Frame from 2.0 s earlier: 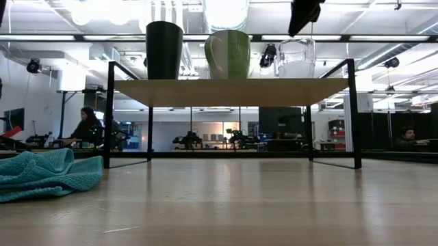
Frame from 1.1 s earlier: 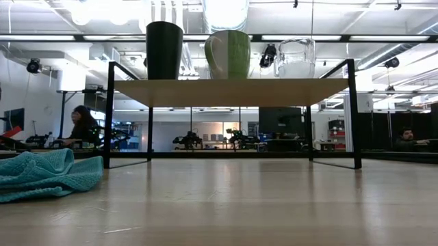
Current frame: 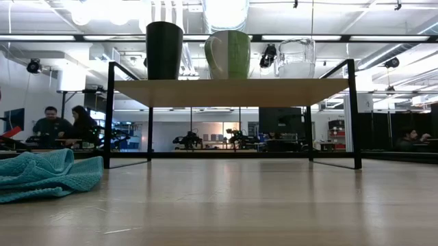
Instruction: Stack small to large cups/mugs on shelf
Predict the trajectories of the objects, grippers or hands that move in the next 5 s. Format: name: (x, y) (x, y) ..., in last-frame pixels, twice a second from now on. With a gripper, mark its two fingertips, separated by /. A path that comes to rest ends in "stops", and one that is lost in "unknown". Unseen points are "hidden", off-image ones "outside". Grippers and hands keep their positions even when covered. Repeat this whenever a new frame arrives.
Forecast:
robot's left gripper: outside outside outside outside outside outside outside outside (101, 21)/(96, 14) (107, 53)/(103, 47) (108, 65)/(105, 60)
robot's right gripper: outside outside outside outside outside outside outside outside outside (380, 19)/(379, 20) (379, 24)/(378, 25)

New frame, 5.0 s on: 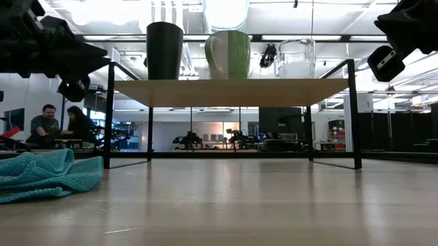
robot's left gripper: (108, 65)/(105, 60) (109, 74)/(106, 69) stops
robot's right gripper: (379, 24)/(378, 25) (379, 30)/(378, 31) (378, 36)/(377, 37) (375, 47)/(374, 48) stops

